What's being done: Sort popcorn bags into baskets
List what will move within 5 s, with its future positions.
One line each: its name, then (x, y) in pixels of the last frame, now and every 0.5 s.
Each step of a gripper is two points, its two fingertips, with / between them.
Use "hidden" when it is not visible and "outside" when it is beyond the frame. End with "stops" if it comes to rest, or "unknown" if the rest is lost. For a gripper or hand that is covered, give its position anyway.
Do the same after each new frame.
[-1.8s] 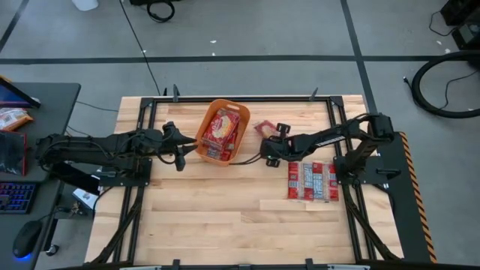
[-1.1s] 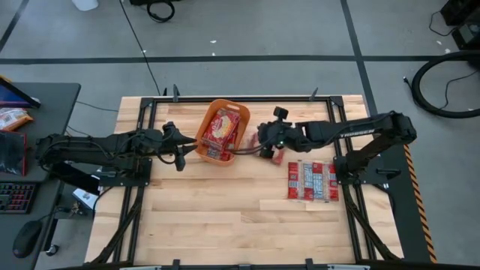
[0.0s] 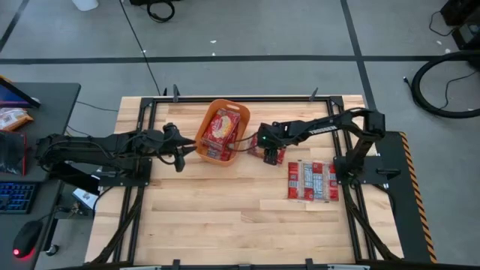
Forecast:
red popcorn bag with yellow print: (267, 149) (266, 148) (269, 147) (269, 147) (269, 147) (267, 146) (264, 140) (262, 133) (249, 125) (225, 127) (221, 128)
robot's right gripper: (266, 152)/(268, 143) (267, 150)/(268, 147) (268, 147)/(268, 147) (268, 143)/(268, 142) (293, 156)/(291, 150) (284, 156)/(282, 151) (282, 155)/(281, 154) (267, 142)/(267, 142) (246, 123)/(246, 123) (221, 119)/(221, 119) (218, 114)/(218, 113)

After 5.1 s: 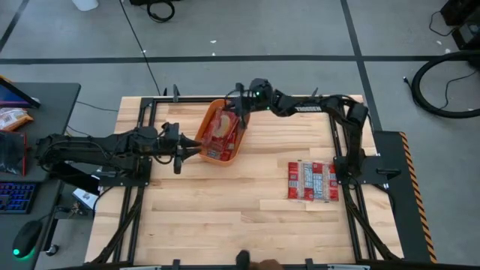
red and blue popcorn bag: (301, 181) (301, 181) (301, 181) (301, 181) (301, 181) (292, 181) (282, 181) (273, 181) (272, 179) (272, 178) (258, 157)
robot's right gripper: (221, 110)/(221, 109) (237, 99)/(238, 93) (260, 146)/(260, 141) (284, 178)/(286, 172) (294, 187)/(298, 183) (298, 186)/(301, 181) (264, 180)/(265, 174) (273, 182)/(271, 173) (276, 178)/(274, 173) (275, 175)/(274, 175) (269, 154)/(269, 154)

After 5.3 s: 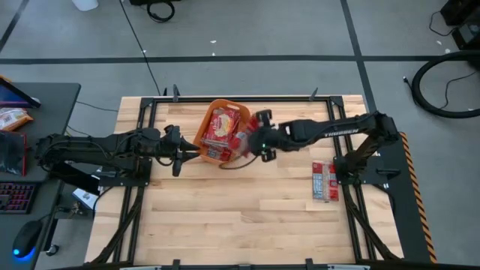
red and blue popcorn bag: (245, 136) (221, 127) stops
red and blue popcorn bag: (325, 181) (325, 181) (325, 181) (325, 181) (320, 181) (299, 177) (277, 174) (272, 173) (270, 172) (268, 174) (266, 177)
robot's right gripper: (255, 132)/(255, 132) (225, 123)/(225, 123) (221, 119)/(220, 116) (238, 138)/(237, 131) (297, 176)/(297, 169) (331, 187)/(333, 180) (285, 179)/(285, 172) (267, 173)/(268, 165) (274, 171)/(268, 164) (275, 169)/(268, 165) (271, 175)/(271, 174)

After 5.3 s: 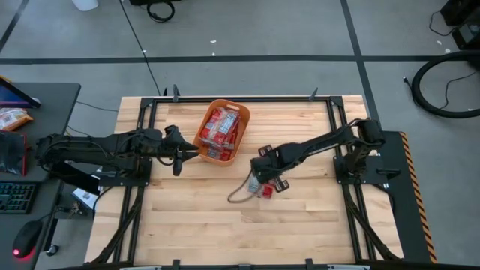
red and blue popcorn bag: (265, 178) (264, 179) (263, 177) (262, 173) (253, 153) (228, 134) (221, 129) stops
robot's left gripper: (200, 148)/(200, 153) (200, 148)/(201, 153) (200, 148)/(201, 153) (199, 149)/(200, 154) (199, 150)/(200, 155) (199, 150)/(200, 155) (200, 153)/(201, 158) (195, 157)/(194, 163) (186, 153)/(186, 158) stops
robot's right gripper: (268, 173)/(268, 173) (268, 182)/(265, 176) (267, 185)/(262, 179) (264, 179)/(264, 179) (257, 157)/(257, 157) (232, 127)/(232, 127) (222, 118)/(222, 118) (221, 121)/(220, 119) (235, 116)/(235, 110) (256, 131)/(257, 127) (274, 142)/(275, 138)

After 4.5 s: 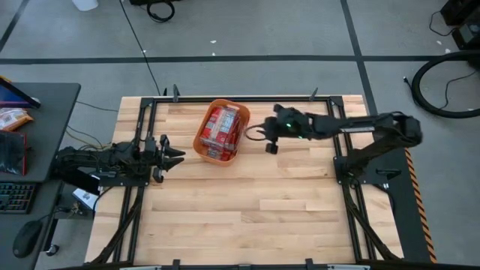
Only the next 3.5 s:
robot's right gripper: (256, 131)/(257, 127) (274, 142)/(275, 138) (294, 134)/(295, 132) (299, 133)/(300, 132) stops

